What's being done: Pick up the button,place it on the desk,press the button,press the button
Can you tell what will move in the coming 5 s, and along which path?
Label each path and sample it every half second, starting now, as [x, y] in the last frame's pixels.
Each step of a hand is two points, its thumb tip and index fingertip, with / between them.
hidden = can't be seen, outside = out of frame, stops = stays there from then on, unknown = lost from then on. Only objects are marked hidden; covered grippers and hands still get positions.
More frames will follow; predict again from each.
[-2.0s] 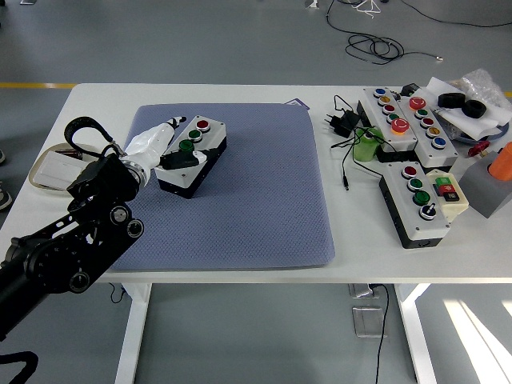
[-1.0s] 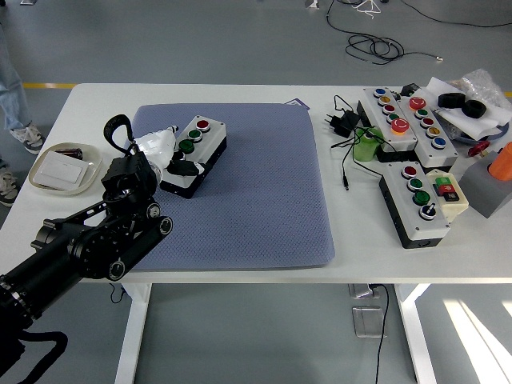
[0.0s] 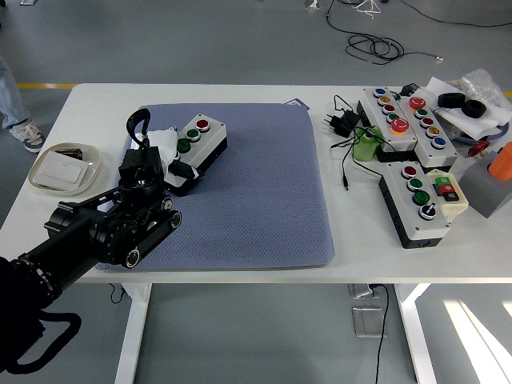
grey push-button box: [190, 154] [186, 152] [184, 149] [201, 142] [231, 146] [237, 175] [238, 183] [234, 181] [233, 182] [231, 183] [230, 184]
white and black robot hand: [203, 174]/[176, 129] [194, 171]/[170, 126] [190, 169]/[168, 125] [206, 161]/[189, 118] [228, 167]/[223, 120] [226, 195]/[238, 148] [226, 204]/[239, 158] [223, 200]/[237, 154] [221, 201]/[236, 156] [214, 203]/[235, 158] [211, 203]/[236, 152]

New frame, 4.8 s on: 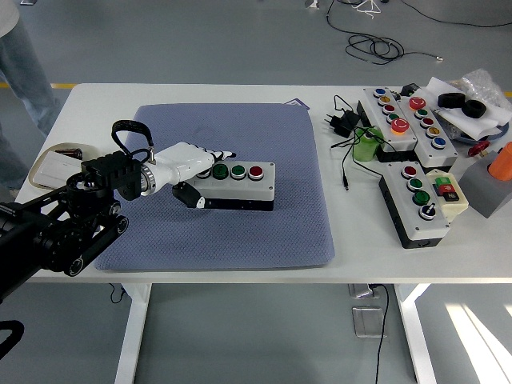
white and black robot hand: [210, 204]/[236, 154] [212, 202]/[236, 150] [226, 161]/[249, 108] [229, 147]/[253, 106] [217, 174]/[241, 150] [216, 187]/[238, 164] [220, 192]/[241, 168] [223, 190]/[244, 165] [233, 183]/[255, 159] [237, 189]/[258, 166] [239, 198]/[259, 172]

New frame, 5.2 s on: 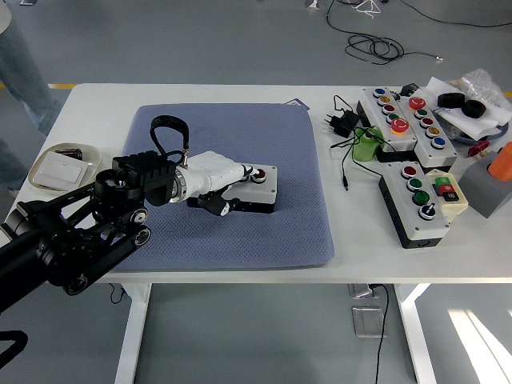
white and black robot hand: [239, 201]/[259, 174] [246, 179]/[264, 153] [273, 117]/[263, 72] [191, 47]/[189, 38] [138, 47]/[153, 57] [136, 55]/[152, 66] [133, 55]/[150, 66] [131, 51]/[149, 62] [134, 48]/[152, 60] [136, 51]/[153, 62] [136, 55]/[154, 66]

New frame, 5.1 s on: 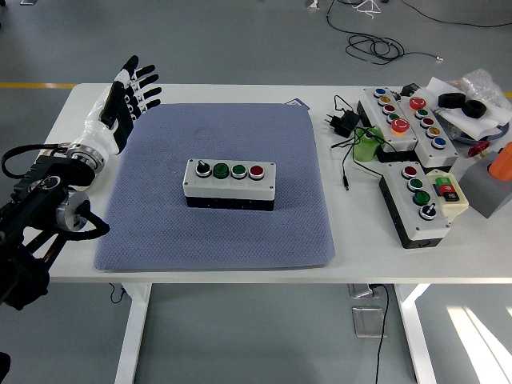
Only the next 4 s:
white and black robot hand: [136, 56]/[154, 67] [133, 57]/[152, 68] [129, 54]/[148, 65] [126, 50]/[145, 61] [126, 51]/[145, 62] [131, 60]/[149, 71] [135, 68]/[153, 79] [137, 70]/[155, 81] [138, 71]/[155, 82]

